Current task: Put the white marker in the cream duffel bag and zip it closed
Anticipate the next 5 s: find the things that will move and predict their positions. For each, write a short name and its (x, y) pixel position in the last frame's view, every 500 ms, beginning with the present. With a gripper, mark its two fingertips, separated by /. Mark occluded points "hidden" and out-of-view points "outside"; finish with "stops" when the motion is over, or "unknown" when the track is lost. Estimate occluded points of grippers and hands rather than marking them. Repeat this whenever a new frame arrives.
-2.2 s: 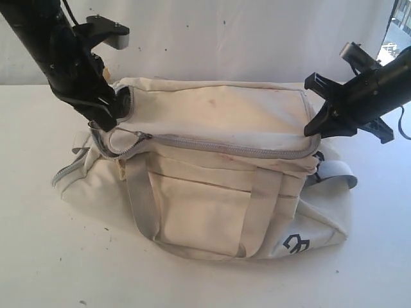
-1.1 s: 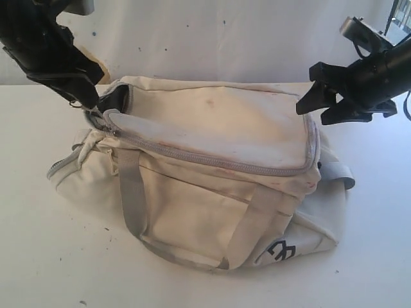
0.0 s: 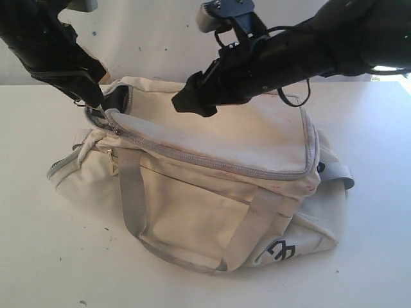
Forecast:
cream duffel bag: (205, 171) (205, 171) (205, 171) (204, 173) (203, 176) (203, 179) (204, 183) stops
robot's left gripper: (85, 97)/(100, 104) (84, 98)/(100, 104) (83, 98)/(99, 104) (76, 98)/(93, 104) (34, 95)/(55, 99) (46, 66)/(52, 66) (52, 88)/(52, 88) (61, 129)/(75, 138) (72, 132)/(95, 147) (54, 108)/(78, 121) (66, 121)/(89, 137)
robot's right gripper: (174, 106)/(204, 90) (136, 136)/(165, 111) (122, 150)/(151, 123) (136, 139)/(138, 137) (129, 141)/(131, 139) (129, 157)/(131, 155) (136, 154)/(138, 152) stops

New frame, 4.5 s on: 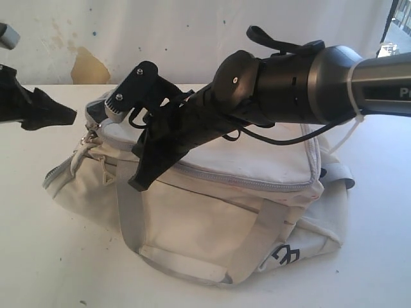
cream duffel bag: (204, 183) (204, 183) (204, 183) (204, 183) (204, 183) (204, 183) (204, 183) (202, 183) (198, 184) (195, 185) (192, 185)
robot's left gripper: (54, 108)/(78, 121) (66, 121)/(89, 137) (81, 133)/(99, 144) (91, 124)/(103, 131) (89, 130)/(91, 131) (81, 115)/(83, 116) (83, 114)/(85, 115) (86, 110)/(88, 111) (79, 92)/(81, 92) (63, 102)/(65, 102) (73, 92)/(75, 91)
robot's right gripper: (136, 152)/(138, 150) (136, 152)/(138, 150) (136, 152)/(138, 150) (136, 151)/(138, 149) (136, 152)/(138, 150) (119, 161)/(142, 135) (91, 127)/(120, 102) (88, 139)/(108, 123) (92, 132)/(95, 129) (89, 140)/(91, 137) (82, 146)/(98, 132)

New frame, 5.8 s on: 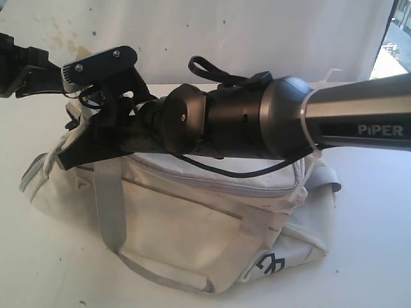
cream duffel bag: (186, 185) (187, 187) (187, 186) (184, 184) (177, 181) (176, 181) (176, 183) (175, 187) (175, 189) (174, 191) (172, 193)
robot's left gripper: (77, 85)/(79, 85) (69, 104)/(71, 103) (54, 101)/(56, 101) (57, 94)/(59, 93) (66, 82)/(68, 82) (72, 79)/(74, 78) (66, 87)/(69, 86) (48, 102)/(50, 102) (51, 97)/(53, 97) (53, 76)/(56, 76) (56, 74)/(59, 73)
robot's right gripper: (88, 133)/(91, 131) (101, 154)/(103, 152) (107, 145)/(109, 143) (104, 142)/(106, 139) (75, 123)/(111, 109) (54, 116)/(91, 108) (73, 124)/(76, 123) (76, 145)/(79, 143) (74, 145)/(77, 143) (73, 162)/(76, 160) (81, 182)/(83, 180)

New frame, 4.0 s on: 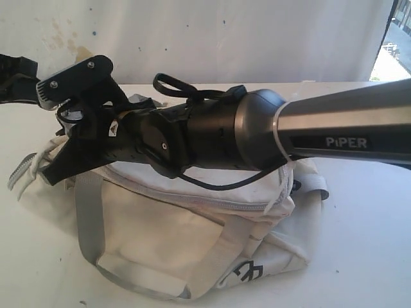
cream duffel bag: (175, 189) (174, 191) (172, 193) (174, 194) (179, 192) (184, 188) (184, 191) stops
robot's left gripper: (51, 97)/(53, 97) (53, 76)/(56, 76) (56, 74)/(59, 73) (59, 80)/(62, 79) (44, 74)/(74, 68) (32, 58)/(65, 50) (20, 69)/(53, 63) outside/(29, 90) (5, 92)/(6, 92) outside outside
robot's right gripper: (74, 145)/(77, 143) (73, 162)/(76, 160) (81, 182)/(83, 180) (82, 180)/(84, 177) (105, 162)/(107, 160) (112, 146)/(140, 124) (141, 134)/(186, 127) (265, 125)/(280, 123) (356, 128)/(356, 128) (378, 133)/(378, 133) (396, 107)/(396, 107)

